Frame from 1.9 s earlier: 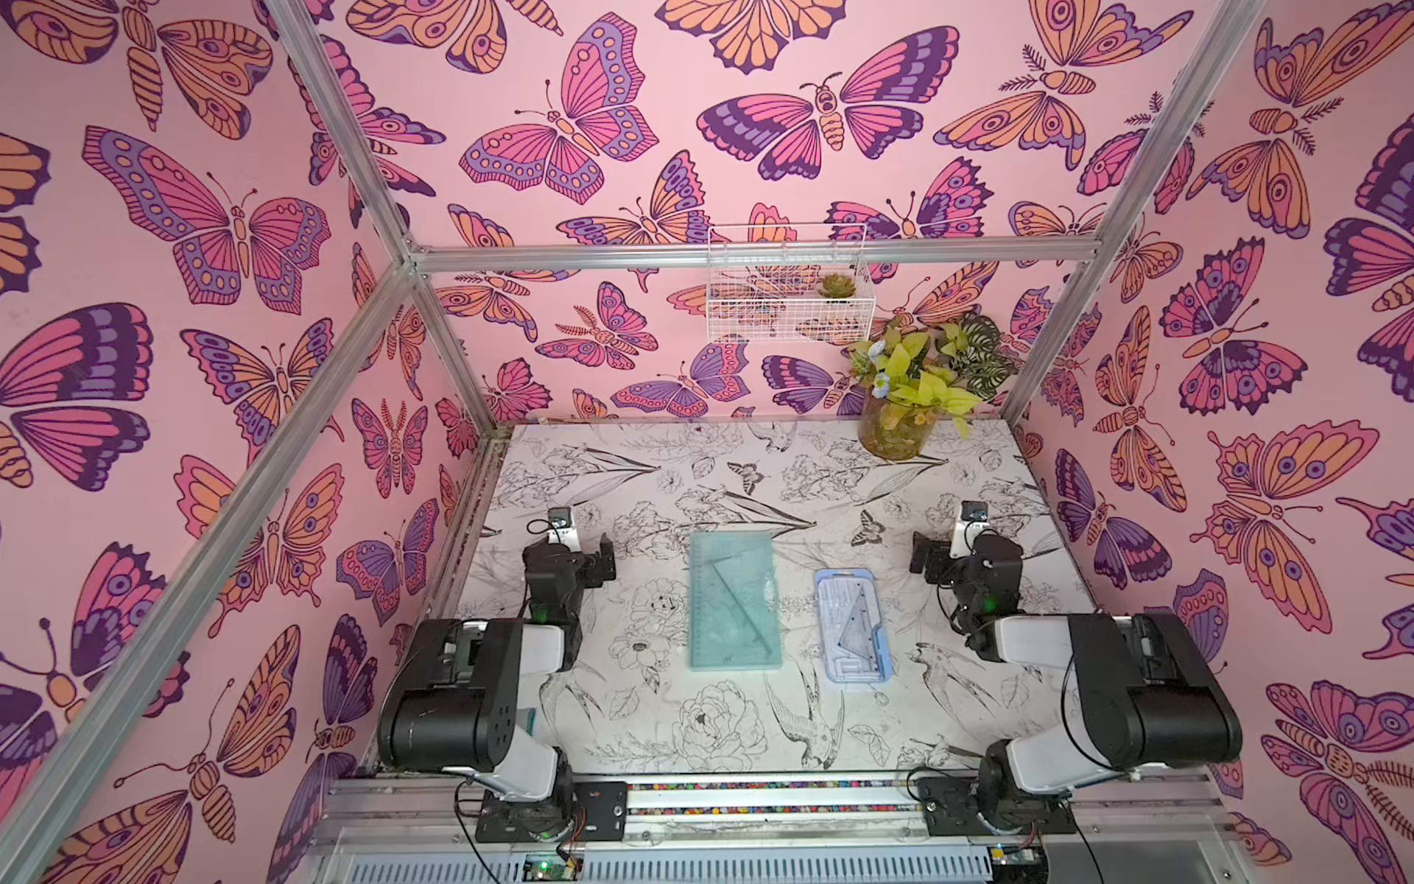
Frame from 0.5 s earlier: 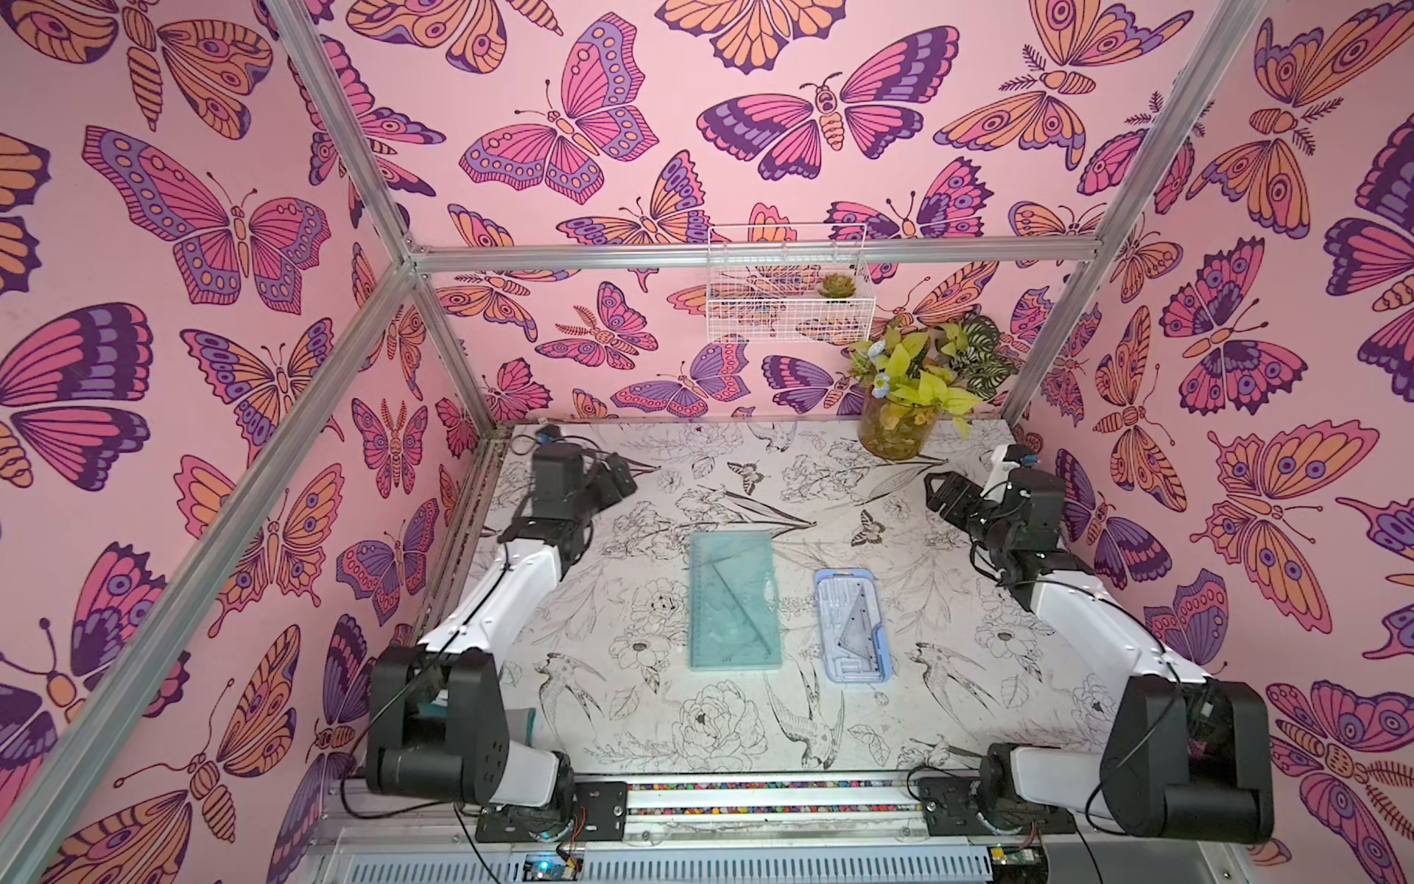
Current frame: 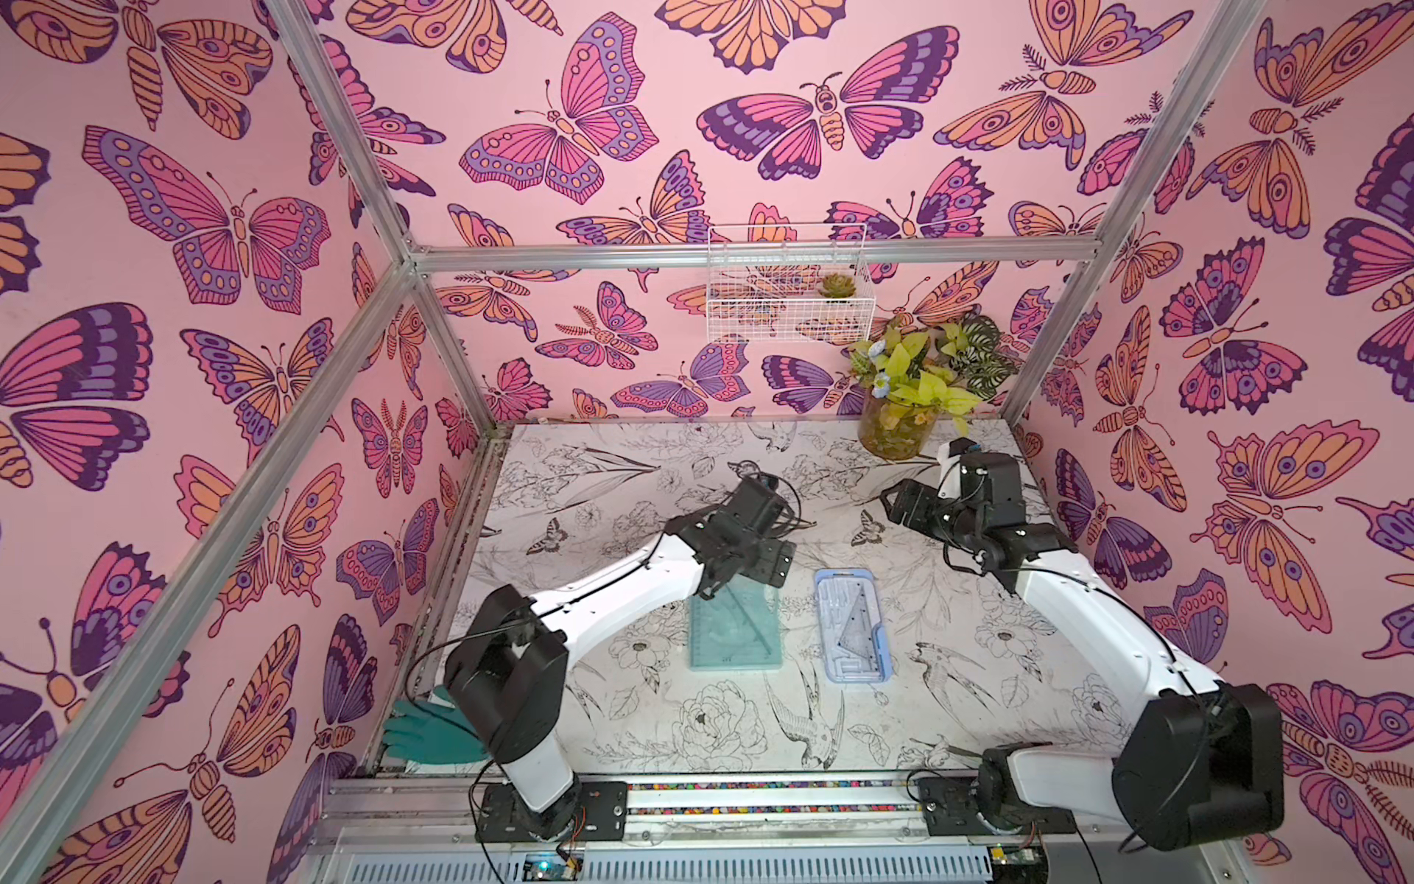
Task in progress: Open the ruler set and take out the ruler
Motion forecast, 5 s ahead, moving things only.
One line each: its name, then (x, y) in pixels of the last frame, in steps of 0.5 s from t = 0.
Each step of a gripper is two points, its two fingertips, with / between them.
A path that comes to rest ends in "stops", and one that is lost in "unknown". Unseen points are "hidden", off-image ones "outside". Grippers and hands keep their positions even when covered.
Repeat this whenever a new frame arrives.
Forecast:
robot's left gripper: (733, 539)/(784, 559) (765, 589)/(795, 602) (776, 601)/(790, 606) (780, 609)/(784, 611) (758, 624)/(761, 626) (754, 605)/(757, 607) (767, 594)/(770, 595) stops
robot's right gripper: (882, 495)/(919, 510) (894, 513)/(936, 529) (893, 514)/(934, 530) (892, 514)/(934, 530) (870, 519)/(906, 537) (842, 529)/(864, 547) (795, 538)/(810, 553) (781, 533)/(794, 547) (779, 532)/(790, 544) stops

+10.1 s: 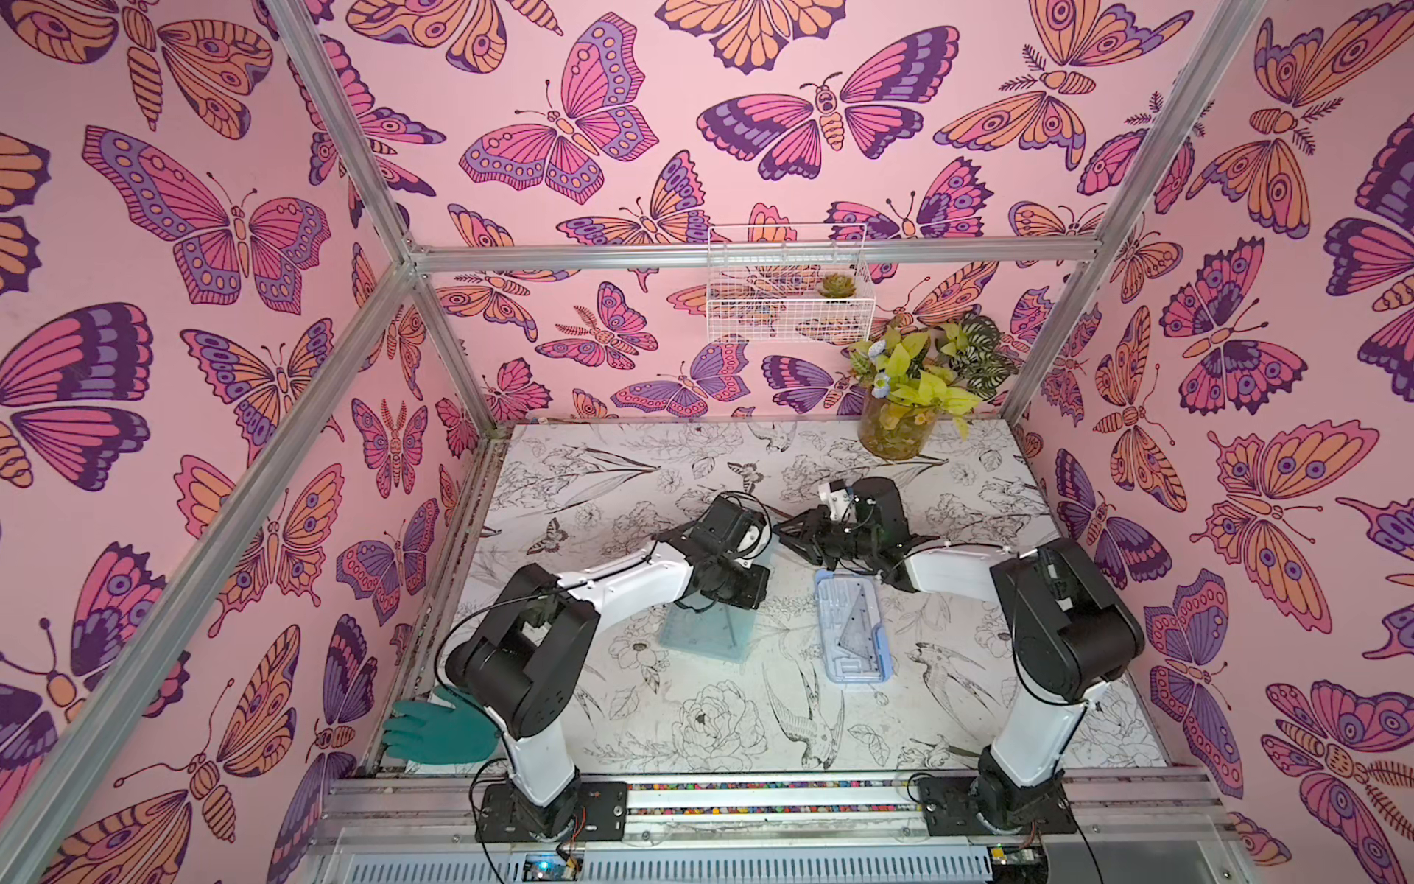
robot's left gripper: (763, 596)/(766, 597) (764, 601)/(767, 602) (757, 577)/(760, 577) (755, 560)/(758, 559) (756, 560)/(758, 558) (756, 560)/(759, 559) (756, 561)/(759, 560) (756, 563)/(759, 562) (751, 571)/(754, 570) (753, 580)/(755, 580) (745, 606)/(762, 606)
robot's right gripper: (772, 529)/(778, 539) (770, 527)/(776, 536) (784, 555)/(795, 565) (757, 602)/(767, 610) (751, 594)/(760, 601) (753, 596)/(758, 600) (750, 601)/(755, 604) (750, 603)/(756, 605) (756, 607)/(757, 607) (770, 583)/(789, 585) (783, 582)/(802, 585)

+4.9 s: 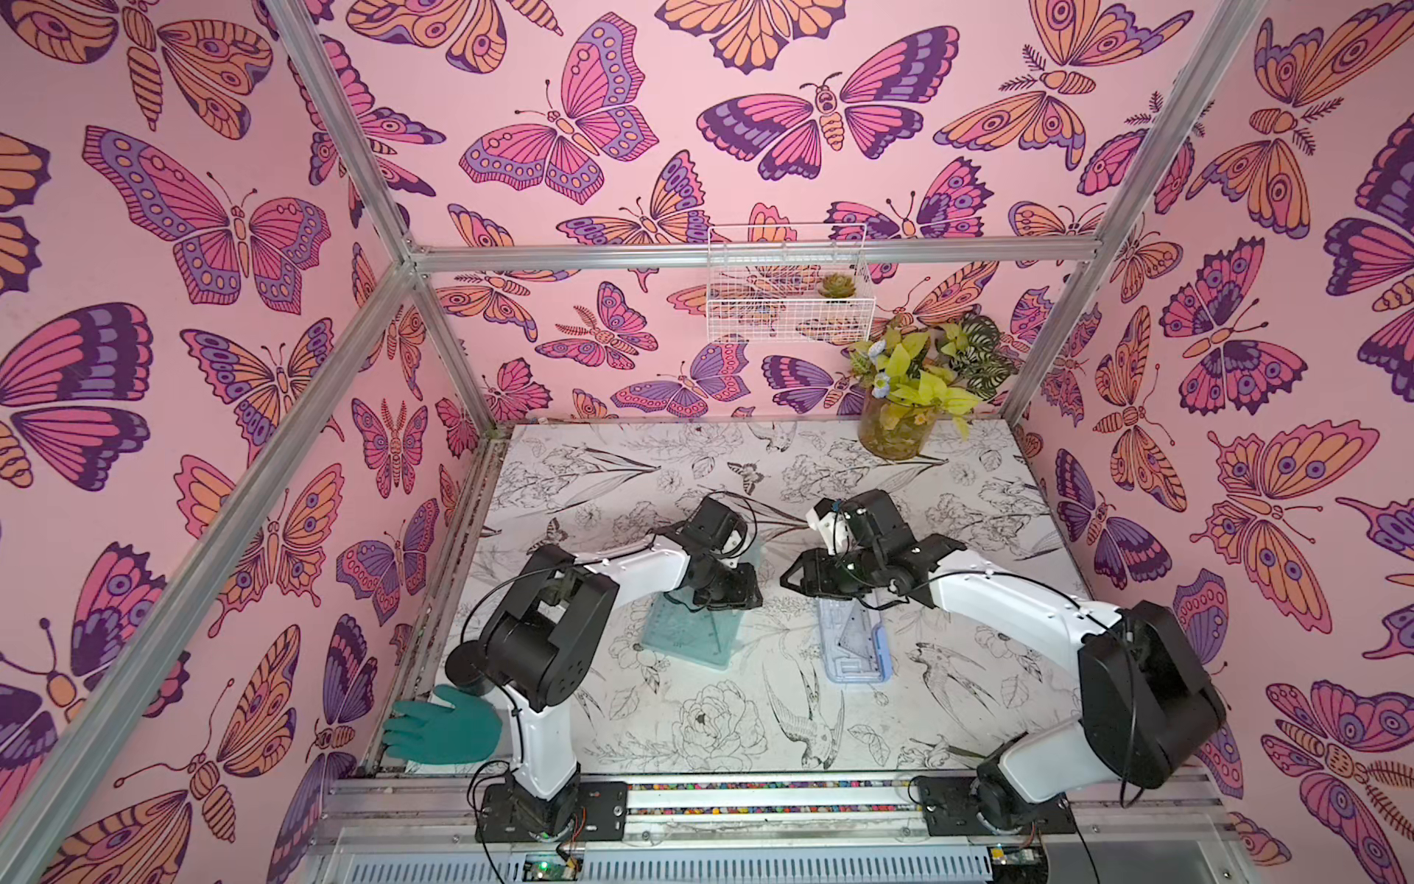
robot's right gripper: (781, 581)/(800, 584) (788, 587)/(807, 591) (789, 589)/(807, 592) (790, 591)/(807, 595) (788, 590)/(805, 594) (823, 581)/(842, 587) (823, 584)/(842, 590) stops

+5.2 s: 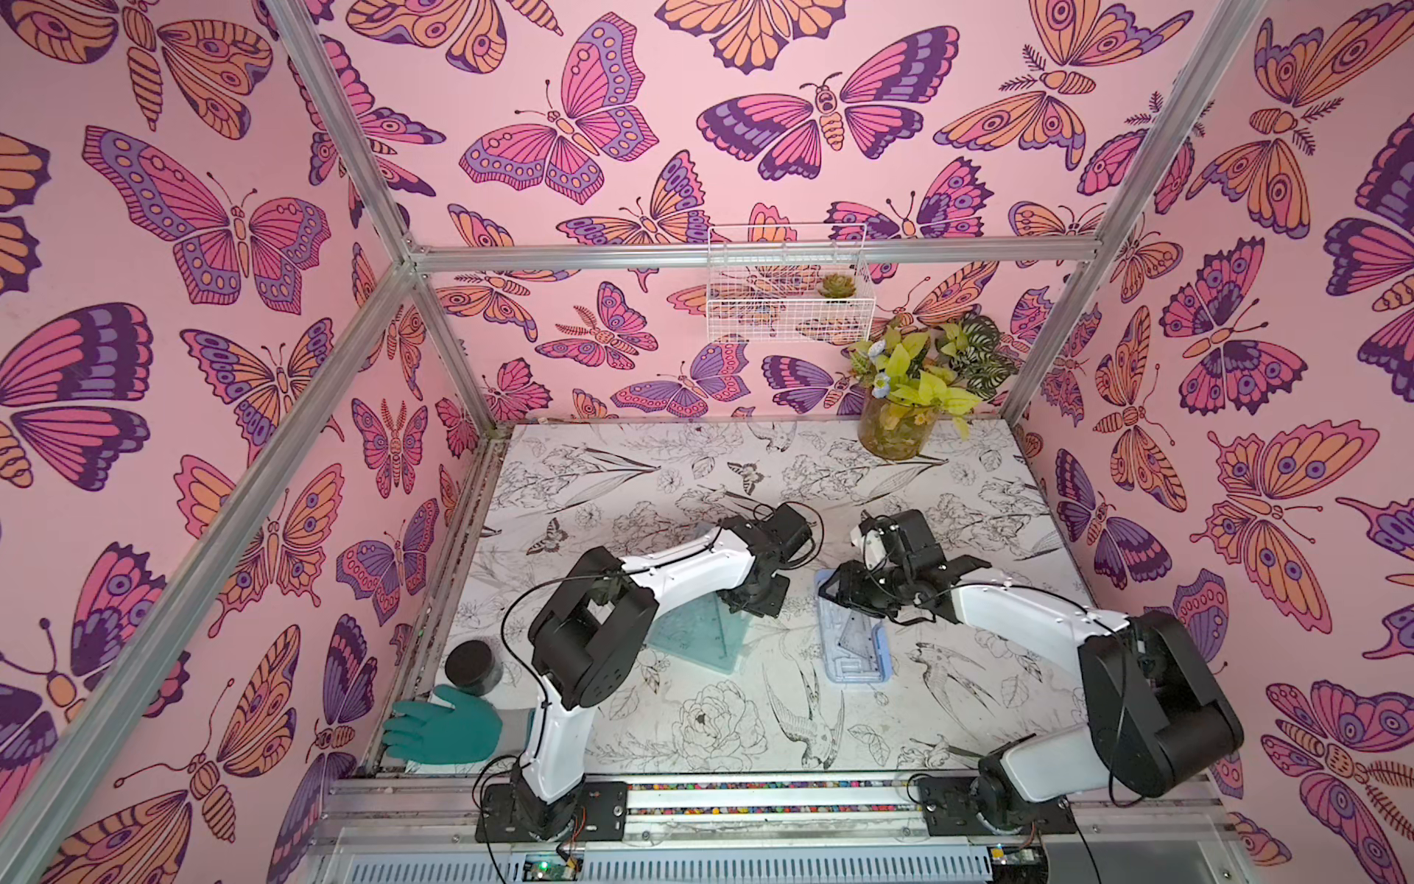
robot's left gripper: (753, 603)/(761, 606) (751, 607)/(761, 610) (755, 608)/(759, 610) (757, 606)/(759, 608) (768, 586)/(771, 587) (743, 558)/(747, 558) (739, 571)/(743, 571) (739, 576)/(744, 577) (742, 577)/(748, 578) (743, 574)/(750, 575) (721, 580)/(747, 583)
robot's right gripper: (820, 592)/(838, 599) (821, 593)/(840, 600) (822, 592)/(840, 599) (821, 592)/(839, 599) (819, 592)/(837, 599) (810, 593)/(828, 599) (790, 597)/(809, 601) (783, 602)/(803, 606) (751, 613)/(765, 615) (740, 620)/(751, 621) (776, 588)/(790, 592)

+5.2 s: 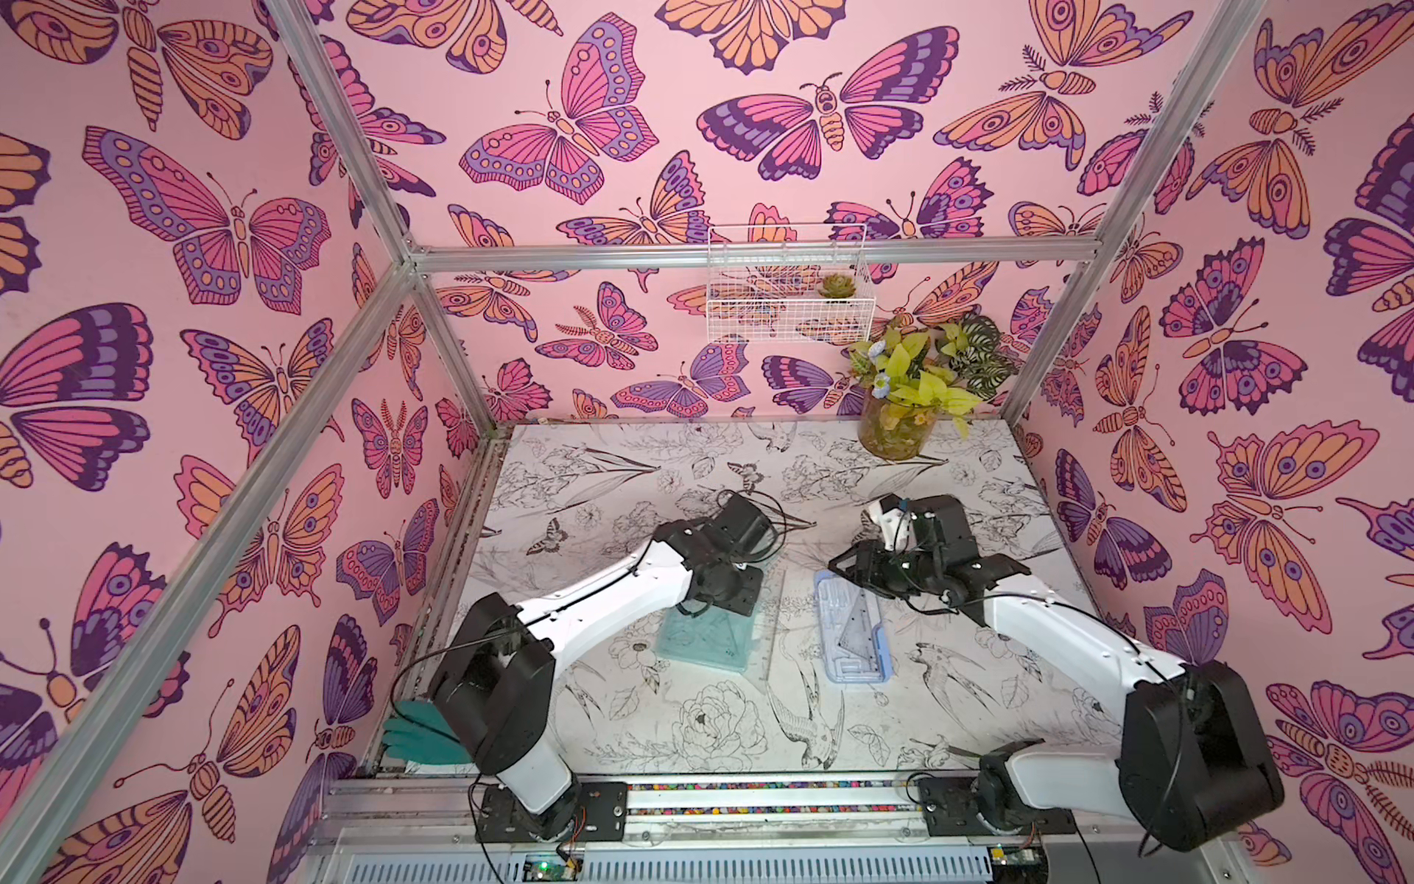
robot's left gripper: (725, 589)/(754, 599) (747, 629)/(772, 649) (746, 636)/(768, 659) (746, 632)/(763, 653) (748, 637)/(755, 646) (749, 636)/(750, 639) (734, 605)/(748, 618) (739, 604)/(759, 624) (736, 599)/(756, 619) stops

